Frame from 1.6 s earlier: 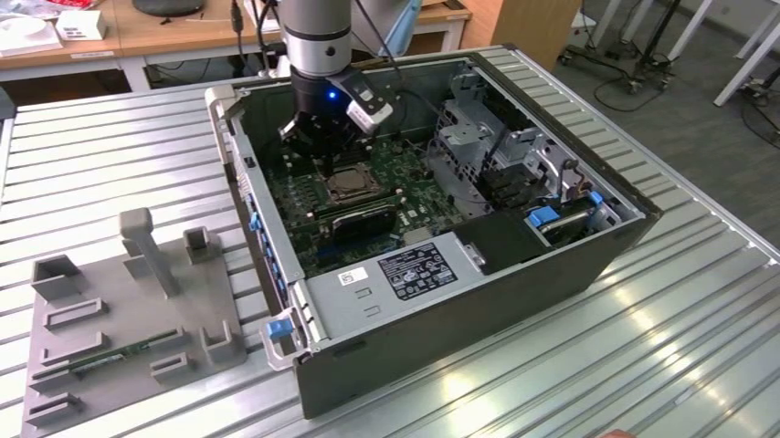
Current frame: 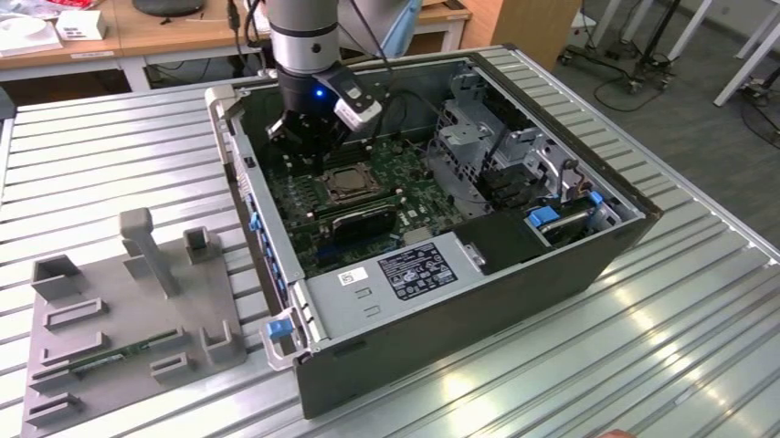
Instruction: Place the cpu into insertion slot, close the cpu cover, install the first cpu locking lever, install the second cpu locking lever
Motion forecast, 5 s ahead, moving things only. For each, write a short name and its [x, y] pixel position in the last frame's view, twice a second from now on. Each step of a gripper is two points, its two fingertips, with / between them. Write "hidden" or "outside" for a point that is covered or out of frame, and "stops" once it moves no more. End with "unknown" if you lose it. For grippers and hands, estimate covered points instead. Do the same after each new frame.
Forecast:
gripper: [320, 175]/[319, 175] [314, 176]/[314, 176] [311, 172]/[310, 172] [308, 168]/[308, 168] [306, 163]/[306, 164] [306, 163]/[306, 163] [305, 161]/[305, 161] [305, 159]/[304, 159] [307, 158]/[307, 158] [314, 156]/[314, 157] [322, 155]/[321, 155]

